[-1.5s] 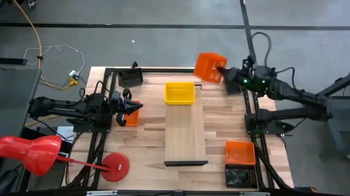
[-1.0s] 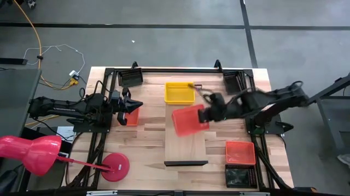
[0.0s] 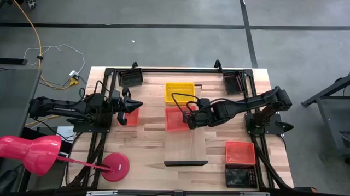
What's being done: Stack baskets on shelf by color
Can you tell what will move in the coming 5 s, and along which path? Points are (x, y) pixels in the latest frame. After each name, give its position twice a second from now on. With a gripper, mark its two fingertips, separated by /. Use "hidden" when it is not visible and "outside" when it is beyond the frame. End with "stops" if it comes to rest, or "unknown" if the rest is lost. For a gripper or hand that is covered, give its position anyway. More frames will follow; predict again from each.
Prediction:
robot's right gripper: (193, 116)/(193, 116) (190, 114)/(195, 114) (196, 116)/(202, 114) (199, 119)/(200, 119) (197, 121)/(197, 121) (196, 124)/(196, 124) (215, 128)/(215, 128) (242, 149)/(242, 149) (250, 150)/(251, 150) (249, 148)/(256, 147) (249, 146)/(255, 146)

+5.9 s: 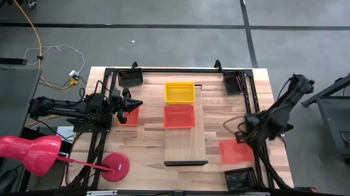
orange basket: (236, 151) (212, 123) (192, 118) (182, 116) (182, 117) (183, 118) (183, 118) (181, 117) stops
robot's right gripper: (247, 142)/(248, 142) (225, 115)/(225, 115) (198, 108)/(198, 108) (194, 107)/(194, 107) (195, 109)/(195, 109) (195, 109)/(195, 109) (195, 108)/(195, 108) (193, 108)/(196, 108) (188, 106)/(192, 105) (176, 107)/(176, 107) (177, 105)/(177, 105)

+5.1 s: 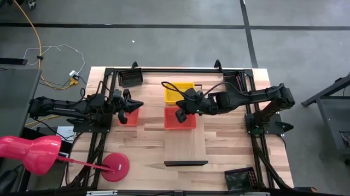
robot's left gripper: (143, 103)/(143, 103) (143, 103)/(143, 103) (151, 125)/(151, 125) (166, 131)/(166, 131) (168, 128)/(168, 128) (165, 132)/(165, 132) (155, 129)/(155, 129) (151, 128)/(151, 128) (153, 126)/(153, 126) (163, 115)/(163, 115) (164, 111)/(164, 111)
robot's right gripper: (178, 105)/(178, 105) (190, 113)/(190, 113) (201, 116)/(201, 116) (202, 114)/(202, 114) (202, 114)/(202, 114) (203, 124)/(203, 124) (193, 135)/(193, 135) (191, 127)/(191, 127) (195, 128)/(195, 128) (197, 128)/(197, 128) (198, 128)/(198, 128)

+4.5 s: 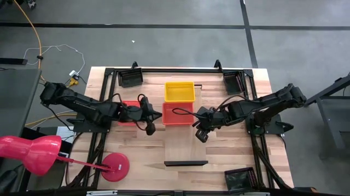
orange basket: (129, 113) (129, 113) (129, 113) (129, 113) (129, 113) (129, 113) (133, 118) (135, 106) (156, 112) (174, 113) (178, 115)
robot's left gripper: (163, 115)/(163, 115) (164, 111)/(164, 111) (153, 109)/(153, 109) (135, 119)/(135, 123) (130, 123)/(131, 131) (129, 122)/(131, 129) (134, 130)/(134, 130) (130, 123)/(130, 123) (145, 117)/(145, 117) (166, 112)/(166, 112) (166, 116)/(166, 116)
robot's right gripper: (197, 128)/(197, 128) (198, 128)/(198, 128) (199, 127)/(199, 127) (202, 123)/(202, 123) (202, 121)/(202, 121) (202, 120)/(202, 120) (202, 120)/(202, 120) (202, 120)/(202, 120) (201, 111)/(201, 111) (205, 101)/(205, 101) (206, 101)/(206, 101)

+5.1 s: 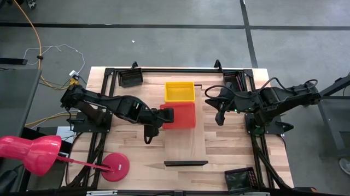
robot's left gripper: (166, 116)/(166, 116) (168, 115)/(166, 115) (172, 114)/(167, 115) (168, 109)/(164, 113) (160, 121)/(160, 121) (168, 134)/(168, 134) (172, 131)/(172, 131) (174, 128)/(174, 128) (160, 119)/(160, 119) (147, 106)/(147, 106) (147, 106)/(147, 106)
robot's right gripper: (206, 101)/(206, 101) (206, 101)/(206, 101) (206, 101)/(206, 101) (205, 101)/(205, 101) (205, 102)/(205, 102) (207, 101)/(207, 101) (207, 100)/(207, 100) (207, 100)/(207, 100) (220, 95)/(220, 95) (227, 97)/(232, 99) (233, 93)/(237, 99)

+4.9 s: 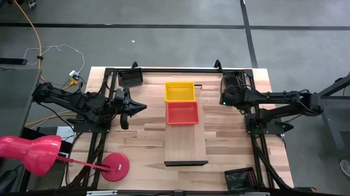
black basket: (234, 83) (234, 83) (231, 81) (220, 60) (191, 108) (189, 136) (183, 138) (184, 140) stops
robot's right gripper: (231, 95)/(235, 100) (235, 91)/(238, 97) (235, 93)/(235, 94) (229, 68)/(229, 68) (205, 104)/(205, 104) (206, 136)/(206, 136) (199, 141)/(199, 141) (198, 141)/(200, 141) (208, 139)/(215, 136) (226, 154)/(231, 149) (243, 185)/(249, 181)

